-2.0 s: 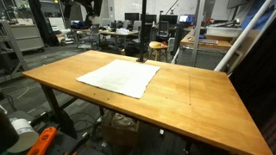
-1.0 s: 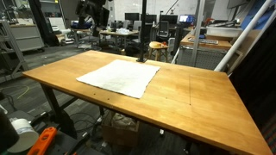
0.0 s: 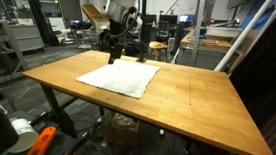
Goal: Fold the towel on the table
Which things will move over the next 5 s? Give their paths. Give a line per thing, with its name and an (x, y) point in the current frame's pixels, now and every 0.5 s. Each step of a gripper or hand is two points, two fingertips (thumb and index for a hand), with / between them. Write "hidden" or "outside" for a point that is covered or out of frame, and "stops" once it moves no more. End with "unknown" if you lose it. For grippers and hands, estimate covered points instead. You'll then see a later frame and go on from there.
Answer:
white towel: (121, 77) (121, 77) (121, 77) (121, 77) (121, 77) (121, 77) (120, 76) (118, 74) (116, 71) (113, 69) (111, 66)
gripper: (110, 64)/(102, 52) (126, 75)/(118, 64) (134, 91)/(127, 79) (137, 95)/(130, 82) (140, 102)/(135, 91) (138, 95)/(136, 92) (134, 93)/(133, 92) (127, 82)/(127, 82) (119, 62)/(119, 62) (108, 54)/(108, 54) (106, 49)/(106, 49)

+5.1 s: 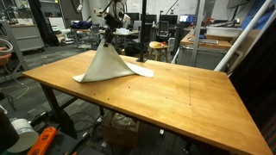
human hand: (5, 49)/(11, 56) (11, 49)/(19, 58) outside outside outside outside outside outside outside outside outside
gripper: (106, 48)/(106, 48) (106, 43)/(105, 42) (106, 44)/(103, 40) (90, 40)/(81, 34) (84, 49)/(72, 41) (95, 63)/(82, 56) (93, 69)/(80, 62) (85, 74)/(72, 67) (90, 74)/(78, 68) (88, 79)/(76, 73) (85, 79)/(77, 76)

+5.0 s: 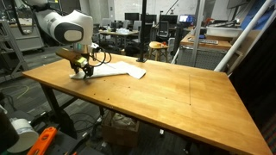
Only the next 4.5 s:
white towel: (110, 70) (107, 71) (103, 71) (103, 70) (110, 72) (113, 73) stops
gripper: (85, 79)/(77, 76) (79, 80)/(77, 79) (69, 65)/(68, 64) (88, 52)/(87, 51) (110, 54)/(109, 54) (120, 54)/(116, 51) (109, 45)/(100, 40) (100, 32)/(89, 26) stops

